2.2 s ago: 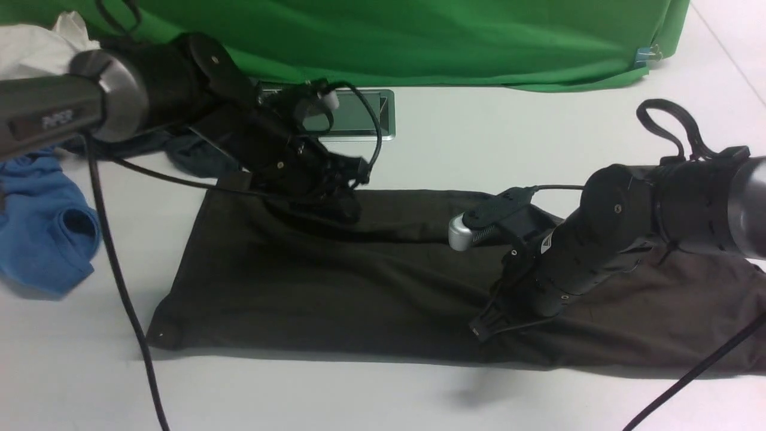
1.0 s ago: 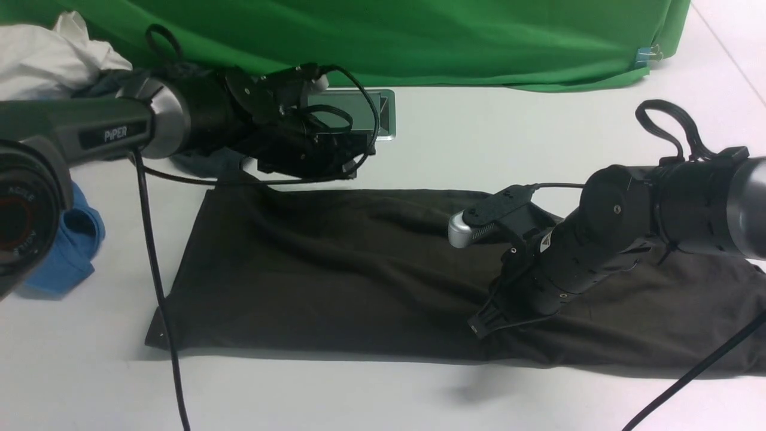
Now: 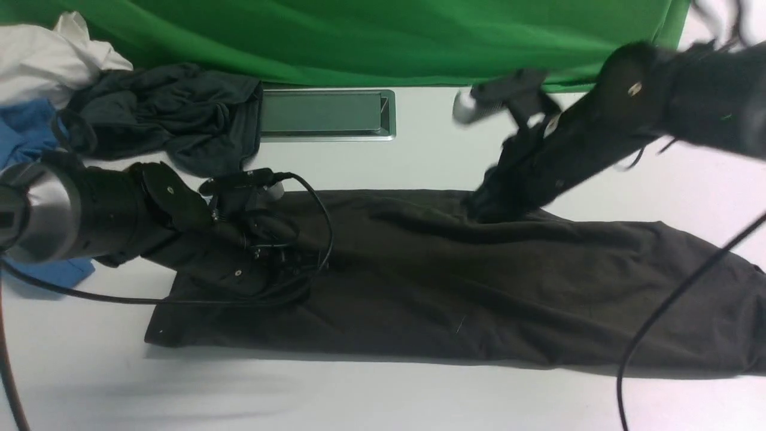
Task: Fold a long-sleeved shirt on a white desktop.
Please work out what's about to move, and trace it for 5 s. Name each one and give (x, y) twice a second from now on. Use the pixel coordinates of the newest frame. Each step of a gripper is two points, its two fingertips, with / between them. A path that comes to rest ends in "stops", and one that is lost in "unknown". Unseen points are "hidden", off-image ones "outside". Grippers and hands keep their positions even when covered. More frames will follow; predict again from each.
dark long-sleeved shirt: (455, 283) (455, 283) (455, 283) (455, 283) (455, 283) (455, 283) (455, 283) (395, 283) (394, 273) (444, 274) (494, 287)
robot's left gripper: (301, 294)/(302, 294) (304, 299)/(305, 299) (308, 292)/(309, 292) (194, 242)/(222, 241) (102, 282)/(158, 260) (184, 303)/(230, 288) (199, 302)/(205, 300) (138, 288)/(142, 286) (128, 182)/(131, 180) (527, 111)/(532, 110) (681, 303)/(706, 309)
robot's right gripper: (481, 211)/(483, 210) (484, 202)/(486, 201) (560, 129)/(567, 129) (520, 58)/(554, 48) (547, 66)/(583, 53) (548, 64)/(585, 51) (549, 59)/(585, 45) (560, 13)/(599, 0) outside outside outside

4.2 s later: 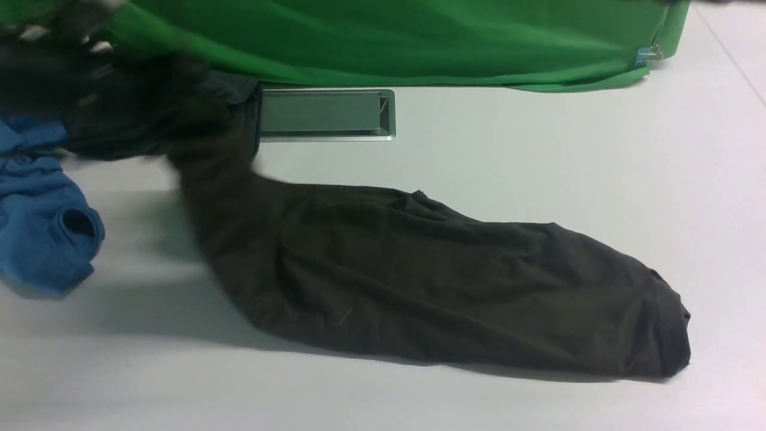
dark long-sleeved shirt: (414, 266) (464, 279) (514, 292) (554, 303) (554, 303) (554, 303) (554, 303) (496, 280) (424, 251) (391, 239) (390, 239)
robot's left gripper: (228, 116)/(231, 114) (659, 220)/(664, 220) (666, 271)/(723, 286) (467, 219)/(495, 226) (446, 295)/(447, 295) (447, 294)/(448, 294) (445, 294)/(447, 294) (409, 289)/(411, 289) (312, 260)/(313, 260) (286, 188)/(294, 187) (269, 226)/(298, 225)
robot's right gripper: outside outside outside (639, 26)/(650, 23) (570, 277)/(572, 277) (729, 239)/(731, 240) (572, 250)/(574, 250) (497, 230)/(498, 229) (452, 205)/(455, 203) (526, 85)/(532, 83) (685, 93)/(697, 90)

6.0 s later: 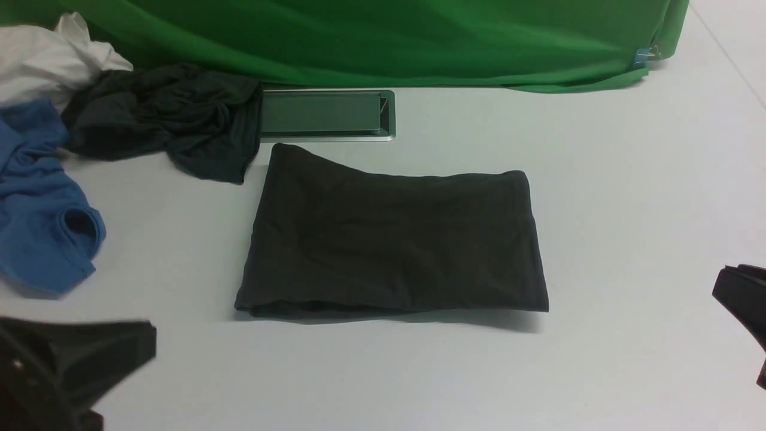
robot's left gripper: (143, 341)/(145, 342) (76, 276)/(79, 277) (50, 354)/(53, 355) (64, 379)/(67, 379) (47, 369)/(49, 370) stops
robot's right gripper: (722, 284)/(737, 282) (720, 285)/(738, 281) (718, 284)/(740, 280) (718, 284)/(741, 280) (718, 284)/(741, 280) (718, 284)/(741, 280) outside outside outside stops

